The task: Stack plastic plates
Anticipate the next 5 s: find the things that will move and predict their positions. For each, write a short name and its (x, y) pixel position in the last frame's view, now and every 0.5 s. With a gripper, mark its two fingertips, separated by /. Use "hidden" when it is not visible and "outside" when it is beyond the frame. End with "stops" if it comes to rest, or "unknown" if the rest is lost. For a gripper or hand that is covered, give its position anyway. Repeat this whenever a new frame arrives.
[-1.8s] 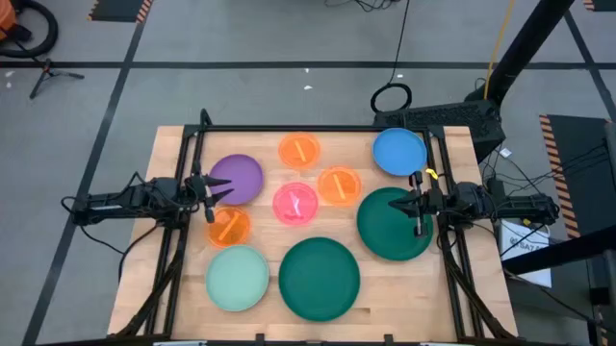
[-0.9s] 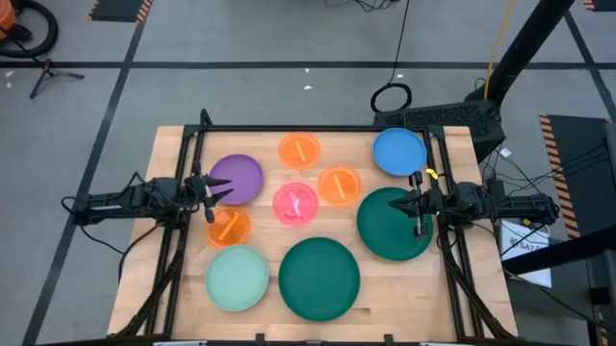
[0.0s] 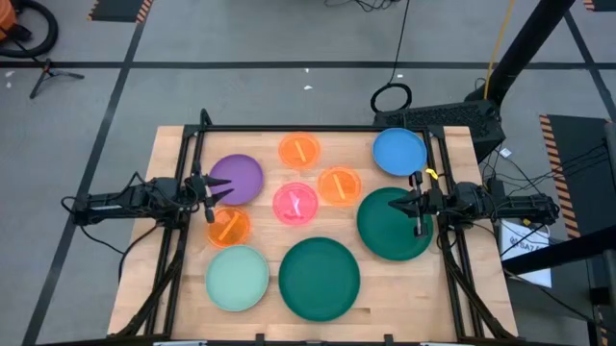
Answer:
robot's left gripper: (232, 182)/(234, 190) (232, 181)/(234, 189) (232, 177)/(234, 184) (227, 169)/(228, 175) (224, 165)/(225, 171) (224, 164)/(224, 169) (250, 180)/(249, 185) (280, 208)/(280, 215) (298, 250)/(299, 258) (305, 273)/(305, 281) (301, 252)/(304, 260)
robot's right gripper: (387, 205)/(387, 205) (388, 205)/(388, 204) (388, 204)/(388, 204) (390, 190)/(390, 190) (387, 195)/(387, 195) (384, 206)/(384, 206) (384, 216)/(384, 216) stops

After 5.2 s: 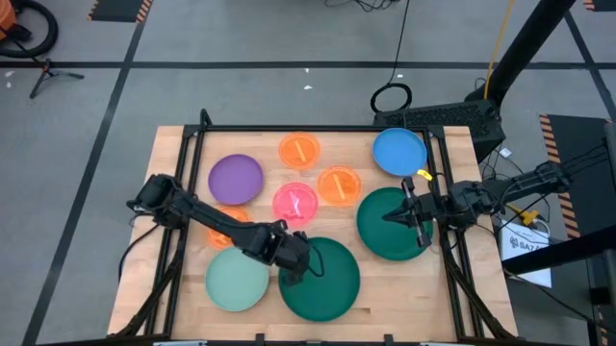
robot's left gripper: (294, 250)/(297, 258) (293, 253)/(294, 261) (294, 246)/(295, 250) (296, 245)/(296, 245) (288, 238)/(288, 238) (287, 239)/(291, 245) (289, 244)/(294, 254) (289, 247)/(294, 257) (288, 247)/(293, 257) (290, 250)/(293, 256) (299, 253)/(300, 254)

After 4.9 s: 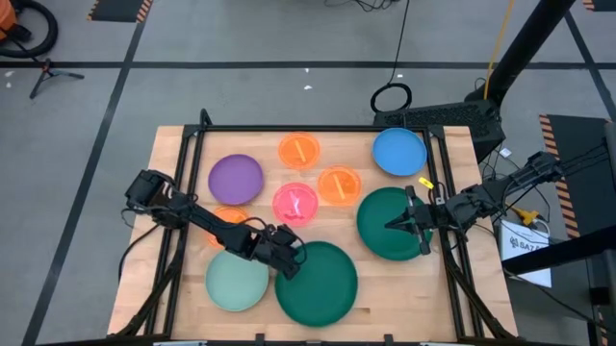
large dark green plate: (316, 284) (332, 268) (348, 245) (354, 209) (365, 205) (379, 211) (379, 214) (379, 215) (385, 218) (392, 221) (397, 223)
robot's left gripper: (297, 253)/(297, 253) (309, 237)/(309, 237) (323, 212)/(323, 212) (326, 180)/(326, 180) (338, 180)/(339, 180) (351, 187)/(352, 187) (352, 187)/(353, 188) (351, 188)/(353, 189) (350, 188)/(355, 192) (350, 188)/(357, 195) (322, 192)/(327, 204)
robot's right gripper: (385, 227)/(385, 227) (387, 232)/(387, 232) (402, 253)/(402, 253) (405, 258)/(405, 258) (405, 258)/(405, 258) (404, 257)/(404, 257) (404, 257)/(404, 257) (404, 257)/(404, 257) (404, 257)/(404, 257) (403, 257)/(403, 256) (387, 229)/(387, 229)

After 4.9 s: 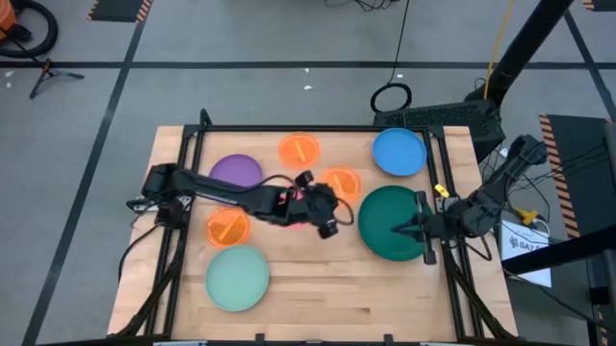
robot's left gripper: (332, 192)/(337, 203) (300, 193)/(303, 205) (285, 207)/(286, 220) (258, 185)/(261, 197) (235, 162)/(241, 173) (233, 159)/(240, 170) (224, 154)/(230, 165) stops
robot's right gripper: (391, 231)/(391, 231) (373, 222)/(373, 222) (350, 205)/(350, 204) (329, 192)/(330, 192) (292, 191)/(292, 191) (254, 194)/(254, 194) (248, 175)/(248, 175) (259, 171)/(260, 170) (259, 176)/(266, 171) (256, 182)/(263, 177) (256, 177)/(257, 176)

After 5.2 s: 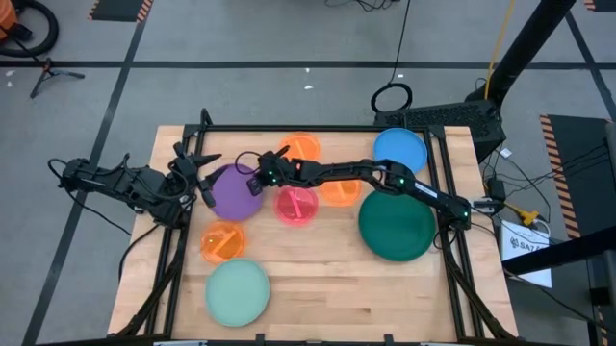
purple plate: (236, 192) (243, 181) (295, 187) (340, 201) (372, 210) (387, 214) (394, 216) (394, 218) stops
robot's right gripper: (253, 173)/(254, 173) (257, 157)/(258, 156) (313, 161)/(313, 161) (354, 172)/(355, 172) (394, 190)/(394, 190) (414, 195)/(414, 195) (414, 196)/(416, 195) (401, 190)/(404, 189) (372, 185)/(375, 183) (365, 173)/(369, 171) (370, 163)/(374, 160)

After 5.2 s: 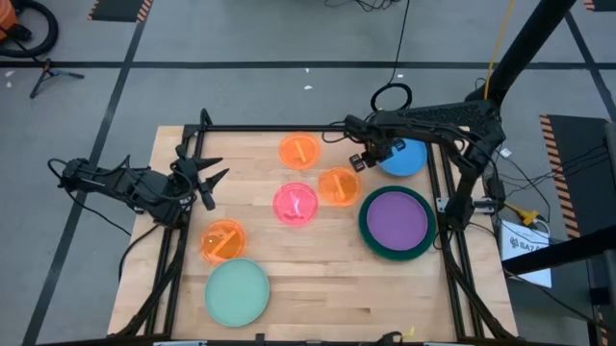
blue plate: (399, 152) (399, 152) (401, 151) (403, 147) (398, 161) (397, 204) (399, 220) stops
robot's left gripper: (224, 159)/(230, 169) (224, 159)/(230, 169) (224, 159)/(230, 169) (224, 158)/(230, 169) (224, 158)/(230, 169) (224, 158)/(230, 169) (224, 158)/(230, 169) (224, 158)/(230, 169) (224, 159)/(230, 169) (234, 169)/(240, 177) (257, 192)/(263, 201)
robot's right gripper: (374, 163)/(380, 161) (372, 162)/(378, 159) (375, 157)/(378, 156) (382, 155)/(383, 155) (376, 170)/(376, 170) (373, 222)/(373, 221) (374, 237)/(374, 236) (371, 233)/(374, 231) (373, 229)/(376, 225) (361, 220)/(363, 216) (357, 213)/(358, 208)

